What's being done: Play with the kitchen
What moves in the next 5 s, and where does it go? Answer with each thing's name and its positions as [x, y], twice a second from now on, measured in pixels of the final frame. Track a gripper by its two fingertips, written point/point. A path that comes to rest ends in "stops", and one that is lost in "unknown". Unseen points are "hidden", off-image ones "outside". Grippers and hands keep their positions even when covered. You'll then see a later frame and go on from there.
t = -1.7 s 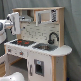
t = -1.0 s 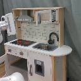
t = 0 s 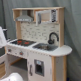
white robot gripper: [7, 30]/[10, 39] [4, 35]/[8, 44] [4, 39]/[8, 48] [5, 42]/[9, 51] [5, 45]/[10, 54] [7, 47]/[11, 56] [8, 49]/[13, 57] [10, 50]/[14, 59] [12, 51]/[16, 59] [14, 51]/[18, 59] [16, 50]/[20, 59]

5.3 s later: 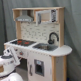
white robot gripper: [17, 50]/[21, 58] [18, 50]/[22, 58] [20, 50]/[23, 58] [21, 51]/[23, 57] [21, 52]/[23, 55] [21, 52]/[22, 55] [20, 52]/[22, 55] [20, 52]/[23, 54] [20, 53]/[23, 54] [20, 53]/[23, 54] [19, 53]/[23, 53]

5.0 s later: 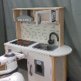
white robot gripper: [19, 53]/[23, 53] [19, 53]/[23, 54] [19, 52]/[24, 54] [18, 52]/[23, 56] [16, 52]/[22, 57] [14, 46]/[20, 52] [14, 39]/[20, 45] [15, 33]/[21, 39] [15, 28]/[20, 34] [14, 25]/[19, 32] [13, 22]/[18, 30]

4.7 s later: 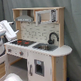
white robot gripper: [14, 23]/[19, 31] [13, 22]/[18, 30] [12, 21]/[17, 30] [12, 20]/[17, 29] [12, 19]/[17, 29] [13, 19]/[18, 29] [14, 18]/[19, 29] [16, 17]/[21, 29] [22, 16]/[26, 28] [28, 16]/[32, 29] [32, 17]/[35, 28]

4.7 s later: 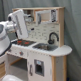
white robot gripper: [30, 16]/[34, 29] [33, 17]/[36, 28] [36, 18]/[38, 27] [39, 18]/[40, 26] [42, 18]/[43, 23] [46, 18]/[46, 21] [50, 19]/[50, 21] [52, 19]/[52, 21] [53, 19]/[54, 21] [52, 18]/[52, 20] [50, 18]/[50, 19]

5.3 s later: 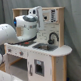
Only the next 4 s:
white toy microwave door: [46, 17] [45, 17] [44, 16] [44, 16] [44, 16] [45, 15] [46, 15] stops
white robot gripper: [46, 17]/[47, 19] [43, 16]/[43, 18] [39, 15]/[40, 17] [37, 15]/[37, 16] [35, 15]/[36, 16] [34, 15]/[35, 16] [31, 14]/[31, 16] [28, 14]/[28, 16] [27, 15]/[27, 17]

